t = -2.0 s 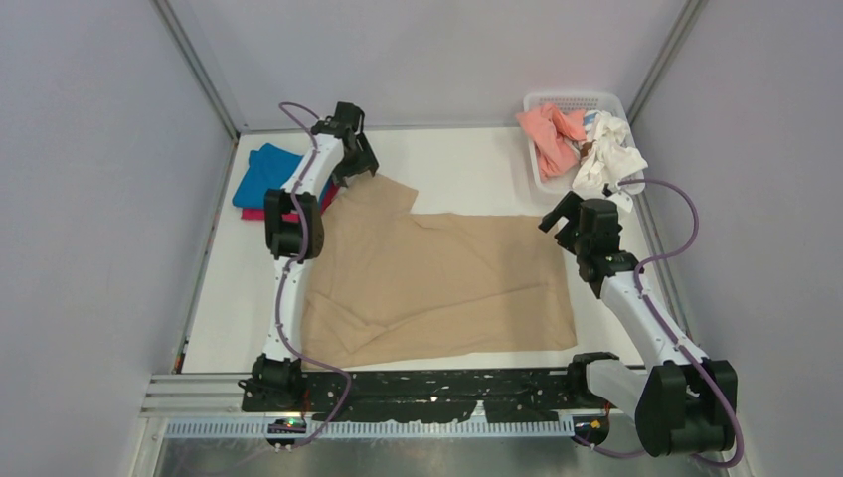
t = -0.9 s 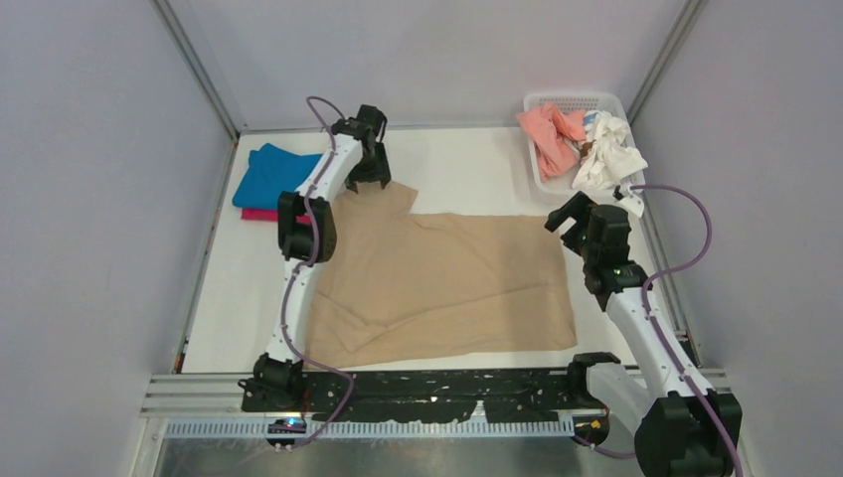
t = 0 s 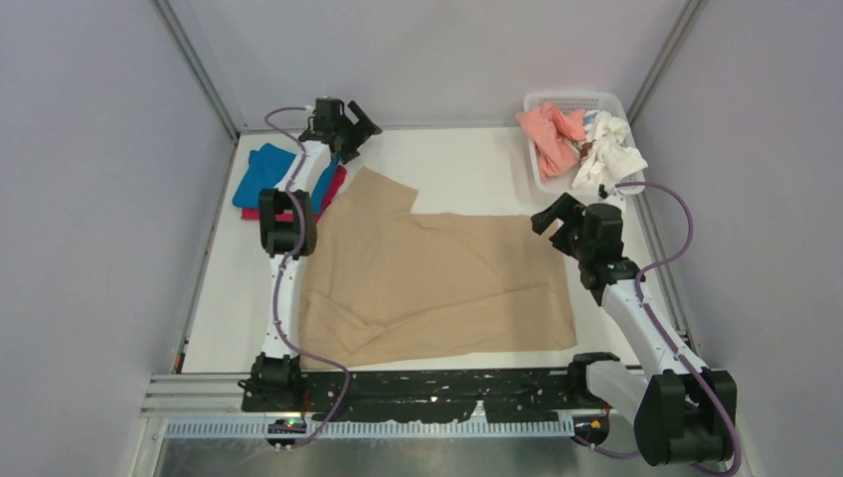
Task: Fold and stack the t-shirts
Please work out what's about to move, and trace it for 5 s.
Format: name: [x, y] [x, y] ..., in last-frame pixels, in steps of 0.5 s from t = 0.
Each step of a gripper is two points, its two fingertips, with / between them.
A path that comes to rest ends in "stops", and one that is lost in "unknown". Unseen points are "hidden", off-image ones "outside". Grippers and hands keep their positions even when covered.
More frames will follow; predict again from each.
robot's left gripper: [362, 151]/[382, 130] [369, 173]/[393, 154] [357, 189]/[381, 178] [370, 185]/[374, 182] [374, 183]/[375, 182] [376, 181]/[377, 181] [377, 181]/[378, 181] [376, 174]/[377, 174] [377, 189]/[378, 188] [382, 221]/[383, 221] [372, 249]/[373, 249]
robot's right gripper: [534, 217]/[562, 236] [534, 218]/[560, 237] [533, 217]/[560, 236] [534, 220]/[562, 241] [534, 202]/[560, 221] [535, 201]/[562, 220] [536, 209]/[562, 223] [544, 219]/[554, 223] [546, 217]/[548, 218] [547, 221]/[548, 221] [551, 225]/[552, 225]

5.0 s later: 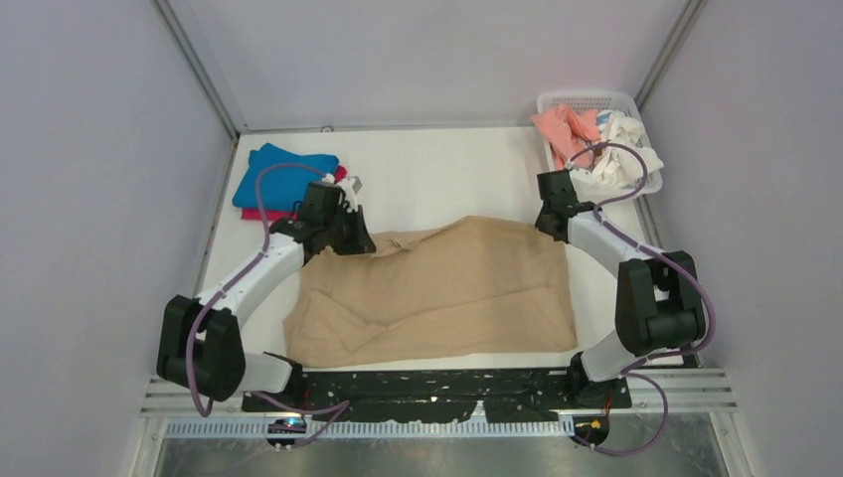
robot's left gripper: [373, 247]/[374, 247] [365, 271]/[366, 271] [356, 290]/[357, 290] [344, 286]/[345, 286] [340, 222]/[342, 222] [340, 288]/[341, 288] [339, 314]/[347, 312] [322, 299]/[356, 288] [342, 303]/[376, 293] [343, 338]/[376, 331] [315, 288]/[354, 278]
robot's right gripper: [550, 226]/[552, 226] [557, 226]/[558, 227] [562, 245]/[563, 245] [558, 275]/[559, 276] [555, 264]/[556, 264] [552, 267]/[554, 268] [552, 272]/[563, 275] [548, 253]/[586, 266] [526, 254]/[561, 264] stops

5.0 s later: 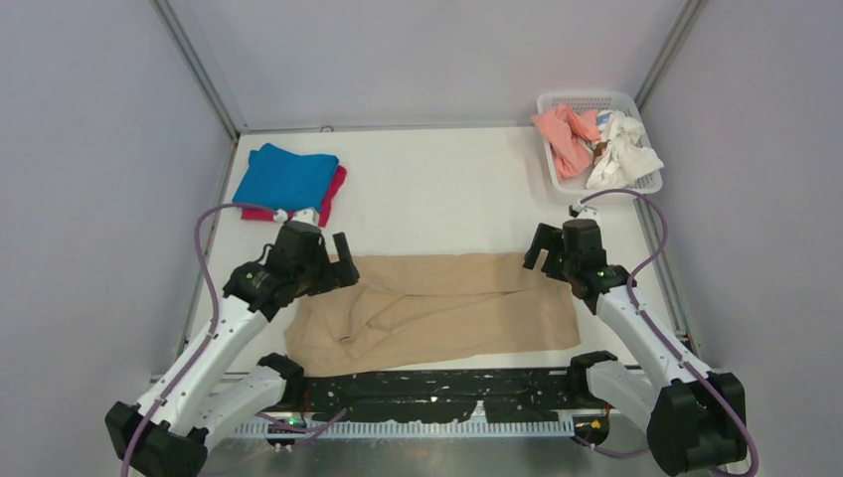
tan t-shirt: [431, 308] [431, 308] [431, 308] [431, 308] [431, 308] [432, 307] [439, 297] [449, 280] [450, 275] [451, 270] [454, 261]
robot's left gripper: [319, 284]/[358, 275] [380, 302]/[411, 298] [352, 285]/[388, 279] [370, 303]/[404, 299] [391, 331]/[421, 335] [355, 308]/[390, 304] [355, 283]/[386, 269] [402, 212]/[431, 199] [422, 193]/[448, 178] [379, 239]/[410, 228] [388, 228]/[418, 214]
robot's right gripper: [527, 256]/[562, 267] [510, 259]/[543, 268] [510, 259]/[543, 267] [512, 254]/[546, 263] [514, 254]/[548, 263] [508, 256]/[542, 263] [486, 259]/[519, 264] [505, 261]/[539, 268] [496, 275]/[529, 279] [514, 273]/[550, 278] [500, 281]/[533, 286]

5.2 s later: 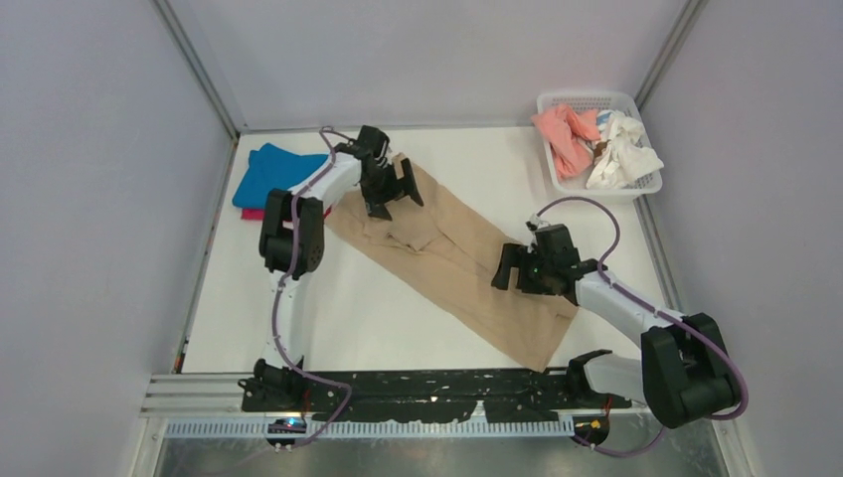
tan t-shirt: [454, 258] [447, 268] [440, 270] [440, 275] [449, 268] [459, 260] [474, 242] stops
robot's left gripper: [393, 218]/[422, 203] [408, 199]/[434, 183] [421, 171]/[444, 154] [346, 190]/[380, 180] [316, 269]/[350, 255] [320, 258]/[353, 244] [332, 247]/[364, 234] [373, 261]/[400, 255] [400, 318]/[431, 321] [430, 346]/[451, 350] [428, 346]/[429, 346]
robot's right gripper: [491, 284]/[523, 288] [449, 336]/[473, 328] [466, 294]/[500, 280] [431, 221]/[466, 212] [405, 241]/[434, 225] [419, 225]/[450, 219] [451, 194]/[482, 201] [447, 192]/[479, 198] [501, 263]/[537, 269] [510, 315]/[543, 327] [512, 326]/[546, 339]

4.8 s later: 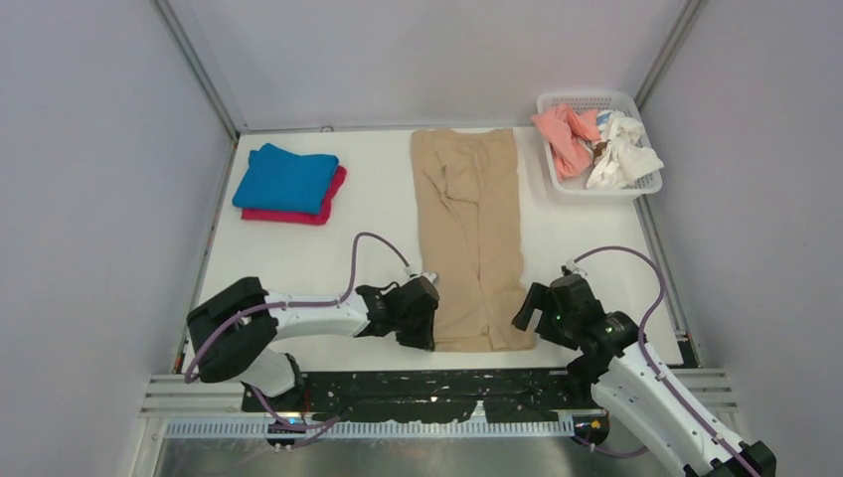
tan t-shirt: [470, 240] [467, 242] [465, 244] [461, 249] [461, 234] [462, 216] [463, 210] stops
robot's left gripper: [430, 346]/[434, 346] [419, 350]/[420, 350] [422, 352]/[423, 352] [410, 365]/[411, 365] [420, 311]/[421, 311] [425, 256]/[426, 256] [425, 223]/[426, 223] [424, 211]/[425, 211] [420, 209]/[422, 209] [396, 213]/[428, 209] [424, 230]/[452, 224]
robot's right gripper: [513, 323]/[547, 336] [506, 342]/[533, 351] [508, 354]/[510, 354] [505, 363]/[506, 363] [499, 317]/[500, 317] [507, 258]/[508, 258] [505, 214]/[507, 214] [498, 200]/[500, 201] [493, 198]/[494, 199] [485, 191]/[512, 204] [478, 211]/[502, 224]

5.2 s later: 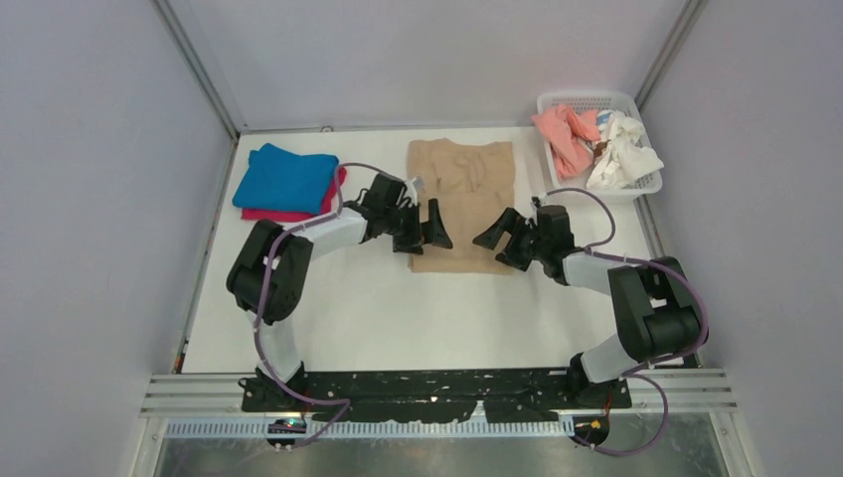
tan t-shirt: [462, 207] [462, 218] [457, 224] [457, 225] [458, 226] [457, 238] [450, 251] [449, 249] [448, 241] stops
robot's left gripper: [424, 250]/[451, 244] [414, 273]/[440, 268] [390, 280]/[421, 278] [403, 290]/[418, 287] [413, 289]/[413, 289] [402, 275]/[403, 275] [391, 279]/[392, 279] [393, 235]/[394, 235] [400, 204]/[401, 204] [402, 202]/[404, 201] [391, 200]/[421, 192]
robot's right gripper: [474, 241]/[496, 256] [481, 263]/[505, 275] [499, 263]/[529, 272] [496, 286]/[513, 293] [502, 292]/[503, 292] [509, 271]/[511, 271] [511, 288]/[512, 288] [507, 240]/[509, 240] [503, 204]/[504, 204] [495, 204]/[496, 205] [484, 187]/[513, 199]

